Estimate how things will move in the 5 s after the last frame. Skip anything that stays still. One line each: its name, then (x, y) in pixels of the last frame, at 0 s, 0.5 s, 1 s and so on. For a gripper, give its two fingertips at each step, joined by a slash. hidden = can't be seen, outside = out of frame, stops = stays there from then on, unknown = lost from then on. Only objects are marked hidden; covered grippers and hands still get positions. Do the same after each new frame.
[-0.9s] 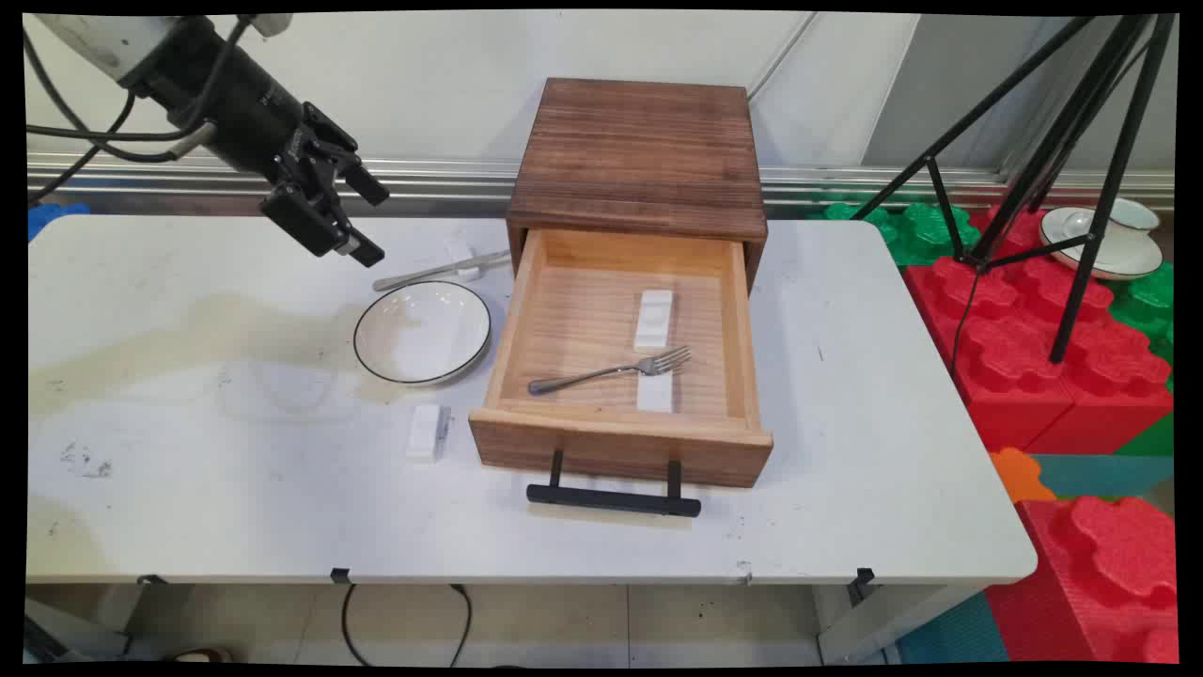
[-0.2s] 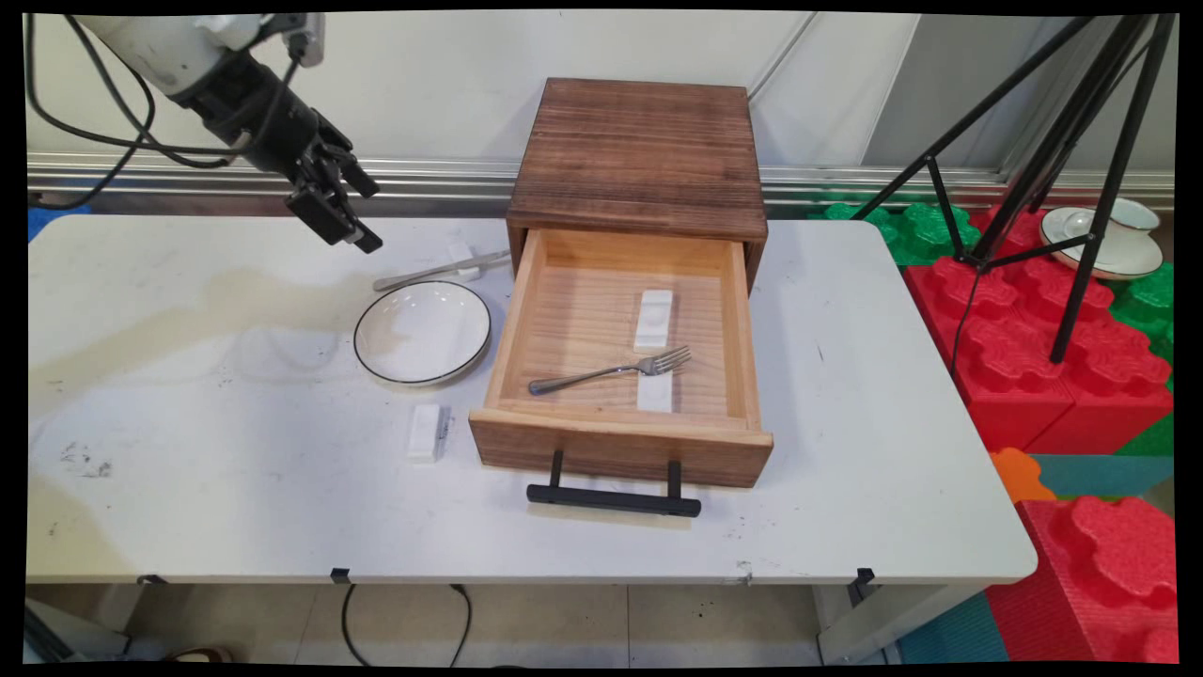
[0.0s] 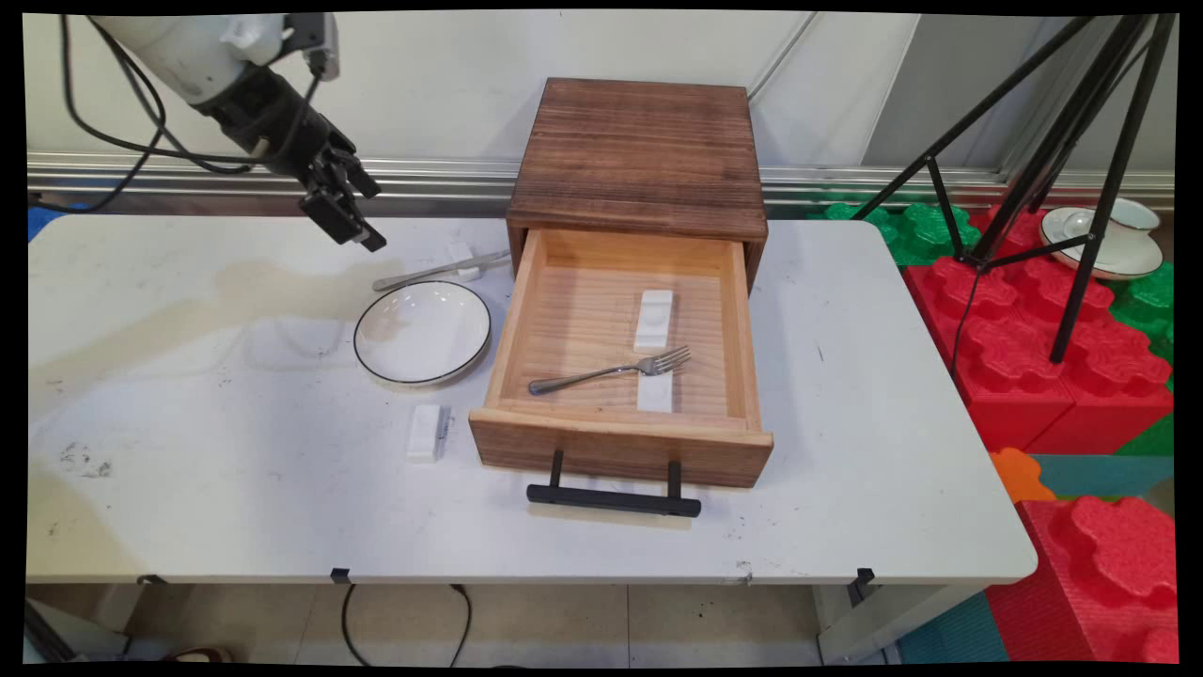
silver table knife: (445, 269) (445, 269) (445, 269) (445, 269) (445, 269) (445, 267) (441, 263) (427, 253) (410, 237) (401, 222) (430, 208)
black robot gripper: (380, 244)/(374, 190) (392, 245)/(385, 193) (414, 256)/(404, 207) (425, 270)/(416, 223) (433, 280)/(426, 238) (440, 274)/(435, 257) (439, 270)/(435, 261) (423, 262)/(419, 252) (406, 248)/(404, 237) (397, 234)/(395, 222) (425, 222)/(424, 209)

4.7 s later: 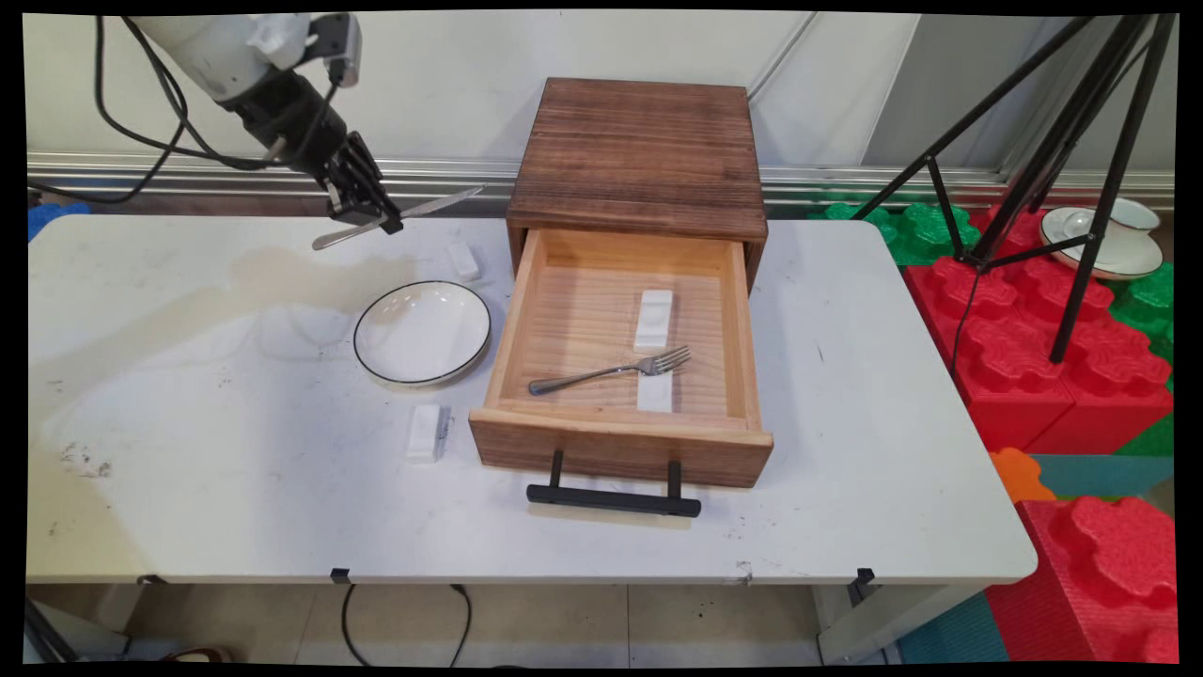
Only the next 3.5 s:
silver table knife: (398, 216) (446, 203) (494, 191) (539, 187) (574, 219) (609, 251) (628, 283) (624, 303)
black robot gripper: (395, 229)/(393, 216) (440, 219)/(439, 205) (486, 208)/(486, 193) (530, 205)/(530, 191) (565, 236)/(564, 222) (601, 266)/(599, 254) (621, 295)/(619, 284) (618, 314)/(617, 303)

